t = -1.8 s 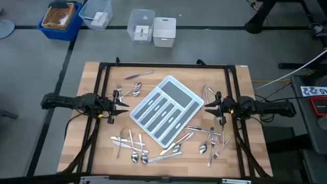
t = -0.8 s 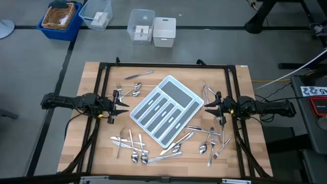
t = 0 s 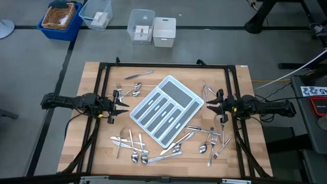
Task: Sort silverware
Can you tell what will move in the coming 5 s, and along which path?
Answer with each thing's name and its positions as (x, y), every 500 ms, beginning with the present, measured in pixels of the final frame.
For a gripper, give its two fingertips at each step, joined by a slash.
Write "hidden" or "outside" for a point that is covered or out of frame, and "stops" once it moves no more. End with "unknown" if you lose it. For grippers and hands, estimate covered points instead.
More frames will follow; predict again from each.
grey cutlery tray: (167, 111) (167, 111) (167, 111) (167, 111) (167, 111) (167, 111) (167, 111) (165, 111) (161, 110) stops
silver fork: (203, 95) (203, 95) (203, 95) (203, 95) (203, 95) (203, 95) (203, 95) (201, 93) (193, 88) (175, 95) (163, 113)
robot's left gripper: (129, 107)/(129, 111) (126, 103)/(125, 106) (125, 93)/(125, 96) (125, 89)/(125, 91) (125, 89)/(125, 91) (125, 89)/(125, 92) (126, 91)/(126, 93) stops
robot's right gripper: (206, 106)/(206, 102) (220, 80)/(221, 78) (219, 75)/(221, 74) (211, 84)/(214, 84) (204, 89)/(208, 89) (201, 91)/(204, 91) (201, 91)/(202, 91) (199, 90)/(199, 90) (191, 76)/(191, 76) (170, 83)/(170, 83) (157, 102)/(157, 102)

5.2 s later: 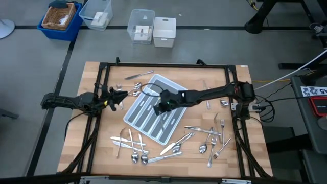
robot's left gripper: (128, 92)/(128, 94) (128, 93)/(128, 94) (128, 93)/(128, 94) (128, 93)/(128, 94) (128, 92)/(128, 94) (128, 92)/(128, 94) (120, 89)/(121, 90) (119, 93)/(121, 94) stops
robot's right gripper: (157, 109)/(157, 109) (161, 112)/(161, 112) (163, 111)/(163, 111) (162, 114)/(164, 114) (163, 116)/(165, 117) (166, 116)/(169, 116) (162, 111)/(165, 109) (169, 100)/(172, 97) (192, 85)/(194, 81) (204, 73)/(206, 69) (210, 72)/(212, 68)

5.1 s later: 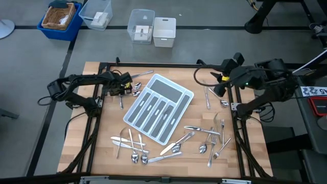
silver fork: (120, 96) (120, 96) (120, 96) (120, 96) (121, 94) (131, 94) (143, 103) (154, 116) (161, 122) stops
robot's left gripper: (118, 94)/(121, 94) (119, 93)/(122, 92) (119, 95)/(121, 94) (119, 94)/(119, 94) (121, 91)/(122, 91) (130, 88)/(130, 88) (152, 101)/(152, 102) (161, 117)/(161, 117) (163, 119)/(163, 120) (163, 119)/(164, 120) (148, 134)/(149, 134)
robot's right gripper: (212, 73)/(214, 69) (221, 80)/(224, 77) (217, 86)/(219, 84) (213, 88)/(215, 86) (213, 89)/(215, 87) stops

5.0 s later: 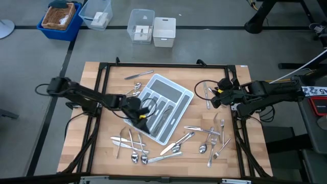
silver fork: (120, 143) (120, 143) (120, 143) (120, 143) (120, 143) (118, 144) (121, 146) (133, 138) (149, 125) (158, 117) (158, 117)
robot's left gripper: (148, 134)/(149, 134) (117, 144)/(119, 145) (118, 134)/(120, 135) (116, 134)/(121, 135) (117, 134)/(121, 136) (120, 136)/(120, 136) (124, 140)/(124, 140) (144, 127)/(144, 127) (159, 110)/(159, 110) stops
robot's right gripper: (212, 91)/(215, 88) (212, 91)/(215, 88) (212, 93)/(215, 90) (212, 93)/(215, 90) (212, 93)/(215, 90) (215, 93)/(218, 92) (215, 107)/(217, 106) (215, 107)/(218, 106) (217, 97)/(220, 96) stops

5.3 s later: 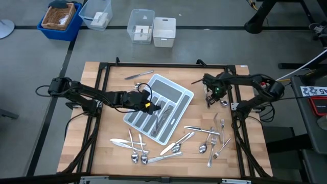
silver fork: (158, 117) (158, 121) (161, 123) stops
silver spoon: (218, 98) (217, 99) (217, 99) (218, 98) (219, 98) (217, 94) (207, 90) (184, 96) (165, 109) (162, 110) (160, 111)
robot's left gripper: (160, 108)/(160, 108) (161, 112)/(161, 112) (163, 115)/(164, 115) (164, 111)/(165, 112) (160, 104)/(161, 105) (153, 99)/(154, 100) (152, 94)/(152, 95) (140, 92)/(140, 93) (139, 92)/(139, 93) (138, 94)/(138, 95) (133, 95)/(134, 97)
robot's right gripper: (217, 101)/(220, 99) (218, 101)/(218, 101) (218, 101)/(218, 101) (216, 99)/(216, 99) (220, 100)/(220, 100) (220, 97)/(220, 97) (199, 86)/(199, 86) (173, 92)/(173, 92) (160, 109)/(160, 108) stops

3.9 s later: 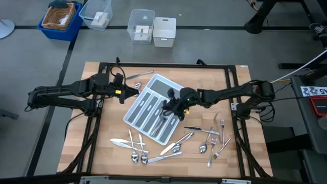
silver spoon: (166, 109) (163, 110) (160, 111) (157, 112) stops
robot's left gripper: (138, 91)/(139, 92) (139, 93)/(139, 94) (133, 95)/(134, 96) (132, 92)/(133, 93) (129, 83)/(131, 84) (130, 75)/(132, 76) (126, 91)/(128, 92) (129, 93)/(130, 95) (130, 93)/(131, 95) (128, 94)/(129, 96) (128, 96)/(128, 96)
robot's right gripper: (162, 108)/(162, 108) (157, 110)/(157, 110) (158, 110)/(158, 110) (159, 110)/(158, 107) (159, 104)/(158, 100) (164, 91)/(166, 87) (175, 93)/(177, 89) (177, 94)/(179, 90) (181, 92)/(182, 88) stops

